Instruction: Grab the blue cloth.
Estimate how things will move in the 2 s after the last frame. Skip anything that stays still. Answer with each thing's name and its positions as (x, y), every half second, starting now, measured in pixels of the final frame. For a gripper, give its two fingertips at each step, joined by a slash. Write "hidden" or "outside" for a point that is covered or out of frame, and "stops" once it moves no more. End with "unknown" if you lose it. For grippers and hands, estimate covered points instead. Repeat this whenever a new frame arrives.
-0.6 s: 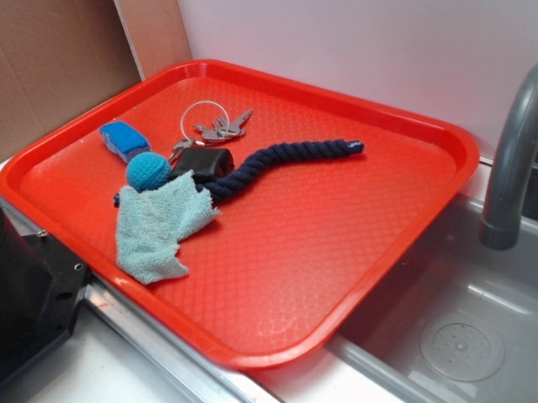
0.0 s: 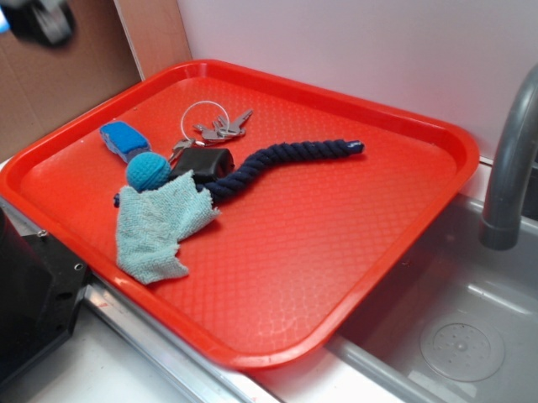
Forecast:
light blue cloth: (160, 225) (160, 225) (160, 225) (154, 218) (139, 151)
robot's right gripper: (8, 28)/(56, 41) (96, 156)/(152, 167) (111, 201)/(167, 221) (126, 219)/(156, 230) (124, 139)/(135, 145)

